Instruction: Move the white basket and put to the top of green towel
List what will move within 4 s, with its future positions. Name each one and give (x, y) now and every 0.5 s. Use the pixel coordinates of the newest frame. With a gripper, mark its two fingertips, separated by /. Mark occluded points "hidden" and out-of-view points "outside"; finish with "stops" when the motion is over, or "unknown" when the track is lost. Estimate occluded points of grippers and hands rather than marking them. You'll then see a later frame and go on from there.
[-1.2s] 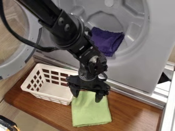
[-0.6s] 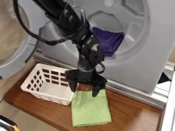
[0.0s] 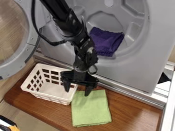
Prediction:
white plastic basket: (51, 85) (51, 85) (50, 86) (49, 88) (57, 89) (75, 94) (85, 99) (89, 101) (91, 101)
black robot gripper: (67, 92)/(86, 96) (70, 92)/(84, 95) (71, 92)/(80, 95) (71, 93)/(76, 95) (79, 92)/(85, 93) (98, 98)/(105, 99) (108, 105)/(115, 107) (107, 106)/(121, 111) (103, 105)/(125, 112)

